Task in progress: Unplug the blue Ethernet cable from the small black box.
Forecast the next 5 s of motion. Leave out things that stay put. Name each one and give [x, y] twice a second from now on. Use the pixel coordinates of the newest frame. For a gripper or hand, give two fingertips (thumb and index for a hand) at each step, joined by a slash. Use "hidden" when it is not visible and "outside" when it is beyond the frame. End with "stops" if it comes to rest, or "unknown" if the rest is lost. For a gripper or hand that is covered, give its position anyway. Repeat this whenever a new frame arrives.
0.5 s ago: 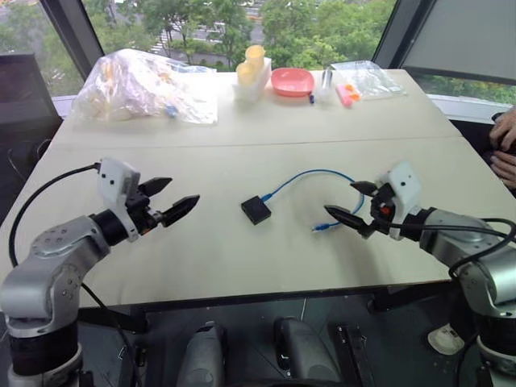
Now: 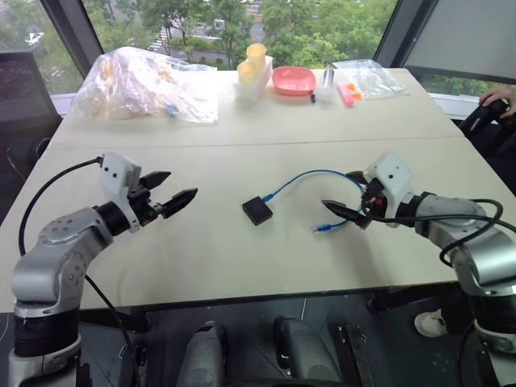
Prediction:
small black box: [256, 210] [253, 211] [250, 212] [245, 211] [239, 181] [244, 128] [243, 117] [237, 123] [227, 124] [213, 122] [202, 105]
blue Ethernet cable: [332, 172] [330, 171] [327, 170] [322, 169] [322, 166] [329, 152] [330, 149] [327, 151] [324, 148] [321, 143] [322, 122]
left gripper: [171, 173]/[198, 189] [174, 188]/[198, 207] [177, 204]/[197, 226] [176, 209]/[197, 231] [166, 191]/[190, 208] [204, 130]/[220, 143] [228, 124]/[237, 135] [239, 125]/[242, 133] [234, 126]/[235, 131] [222, 124]/[223, 130] [213, 111]/[215, 115]
right gripper: [344, 174]/[321, 201] [310, 180]/[298, 203] [276, 186]/[275, 205] [254, 193]/[261, 202] [253, 173]/[256, 178] [264, 119]/[264, 125] [267, 107]/[265, 114] [261, 112]/[258, 119] [263, 115]/[259, 129] [271, 117]/[263, 141] [262, 131]/[252, 153]
human hand on the left: [502, 116]/[482, 105] [485, 124]/[470, 116] [469, 132]/[459, 128] [456, 135]/[448, 133] [452, 132]/[444, 129] [487, 122]/[478, 126] [510, 150]/[500, 153] [505, 162]/[494, 163] [502, 162]/[490, 162] [501, 159]/[488, 159] [493, 155]/[482, 160]
human hand on the right: outside outside [510, 179]/[501, 182] [504, 177]/[494, 180] [502, 167]/[492, 171] [512, 175]/[507, 180] [514, 174]/[508, 180] [511, 165]/[504, 171] outside outside [503, 158]/[499, 165]

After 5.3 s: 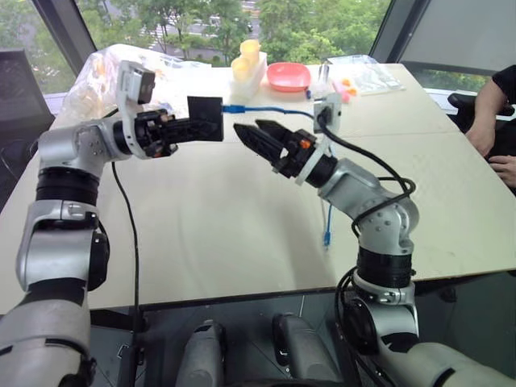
small black box: [206, 119] [212, 121] [212, 119] [213, 119] [213, 119] [214, 120] [213, 121] [213, 123] [225, 132] [236, 141] [241, 146]
blue Ethernet cable: [325, 132] [327, 136] [333, 135] [330, 138] [328, 142] [328, 143] [330, 144] [336, 146] [356, 181] [377, 216] [385, 231]
left gripper: [216, 123]/[218, 128] [222, 125]/[223, 130] [222, 123]/[223, 128] [222, 123]/[224, 128] [223, 123]/[225, 128] [223, 125]/[225, 130] [223, 126]/[224, 131] [223, 127]/[224, 132] [232, 135]/[235, 141] [241, 142]/[246, 150] [244, 147]/[250, 156]
right gripper: [255, 120]/[233, 124] [249, 114]/[227, 118] [239, 113]/[229, 114] [235, 112]/[226, 113] [230, 111]/[223, 111] [232, 111]/[226, 111] [232, 110]/[227, 109] [232, 109]/[228, 107] [264, 130]/[260, 131] [296, 151]/[292, 155] [309, 164]/[302, 171]
human hand on the right: [494, 157]/[488, 164] [487, 150]/[482, 157] [486, 153]/[484, 160] [485, 154]/[485, 161] [484, 155]/[486, 163] [484, 156]/[487, 164] [485, 157]/[488, 165] [486, 158]/[489, 165] [488, 156]/[489, 163] [490, 153]/[488, 161] [494, 146]/[487, 154]

